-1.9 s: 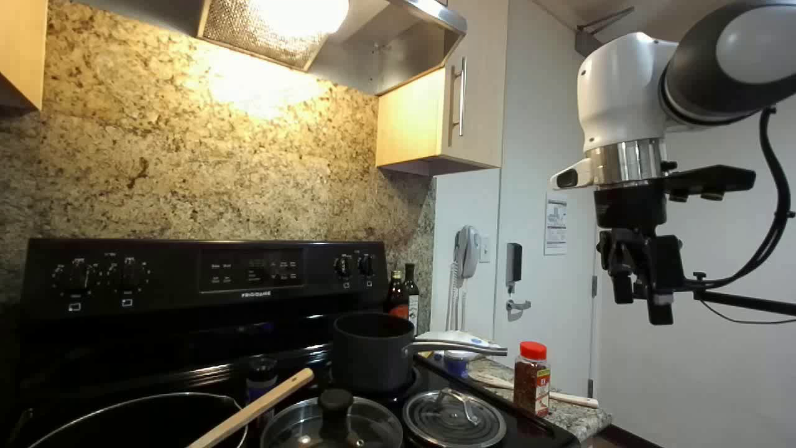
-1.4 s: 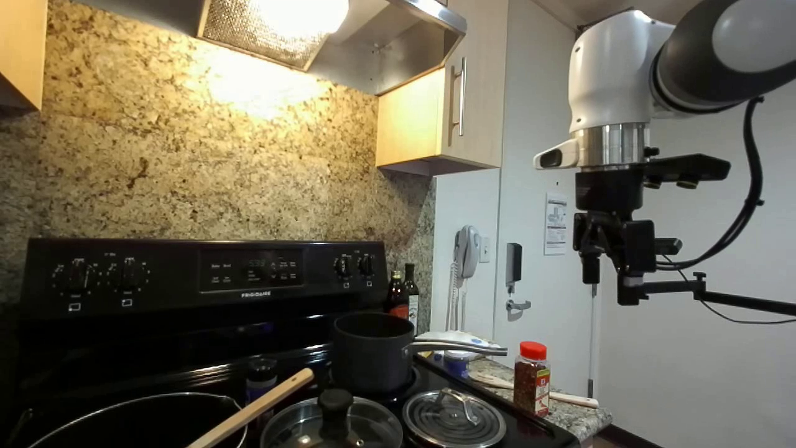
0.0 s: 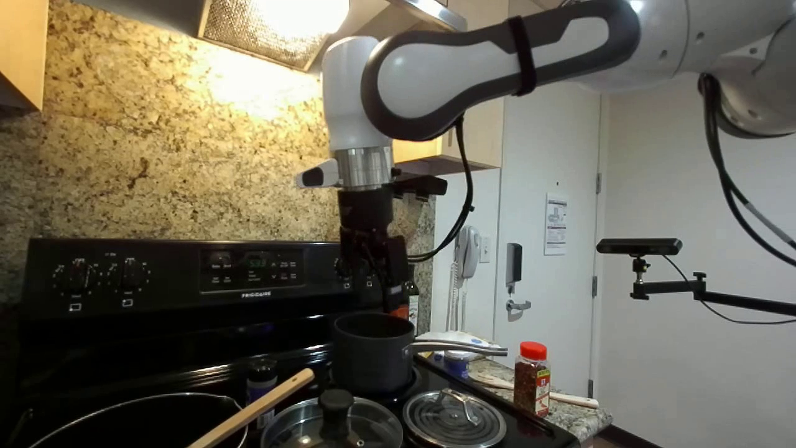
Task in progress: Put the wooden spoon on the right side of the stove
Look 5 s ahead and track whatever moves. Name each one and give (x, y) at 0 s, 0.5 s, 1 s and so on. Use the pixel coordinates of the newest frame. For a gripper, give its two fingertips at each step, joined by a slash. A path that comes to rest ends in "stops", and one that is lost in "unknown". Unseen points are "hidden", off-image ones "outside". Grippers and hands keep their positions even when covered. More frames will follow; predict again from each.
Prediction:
wooden spoon: (224, 429) (224, 429) (224, 429) (223, 431) (221, 432) (219, 434) (214, 432) (207, 428) (203, 424) (206, 424) (214, 430)
gripper: (363, 290)/(391, 308) (336, 314)/(361, 331) (316, 339)/(341, 358) (303, 343)/(326, 365) (281, 413)/(305, 444) outside outside (280, 435)/(282, 438) (278, 395)/(280, 398) (278, 385)/(286, 395) (280, 373)/(298, 397)

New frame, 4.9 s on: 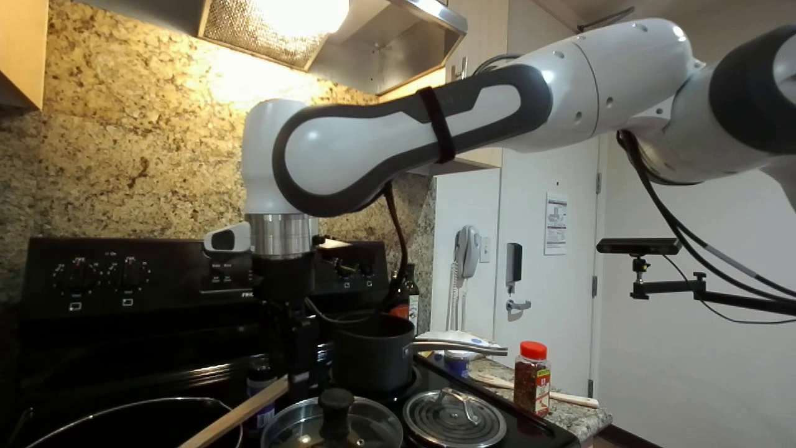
wooden spoon: (214, 431) (215, 429) (216, 431) (218, 433) (201, 406) (229, 368) (333, 319) (377, 304) (421, 288) (474, 276) (520, 287)
gripper: (280, 375)/(297, 397) (277, 368)/(301, 397) (280, 383)/(294, 401) (285, 390)/(292, 399) (298, 351)/(306, 359) (349, 300)/(357, 306) (440, 287)/(446, 291) (511, 305)/(516, 309) (512, 306)/(516, 310) (533, 282)/(533, 284) (575, 295)/(572, 296)

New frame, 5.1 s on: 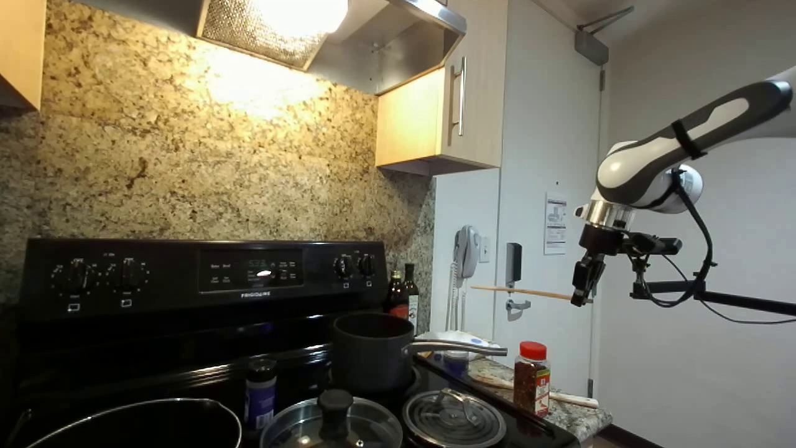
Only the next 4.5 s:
wooden spoon: (529, 292) (537, 332) (541, 353) (536, 363) (533, 367) (534, 374) (537, 383) (536, 395) stops
gripper: (580, 303)/(577, 305) (590, 342)/(586, 344) (593, 365)/(589, 368) (589, 375)/(587, 380) (581, 372)/(579, 377) (586, 383)/(584, 389) (593, 391)/(591, 396) (593, 385)/(588, 398) (601, 366)/(594, 378) (602, 314)/(600, 318)

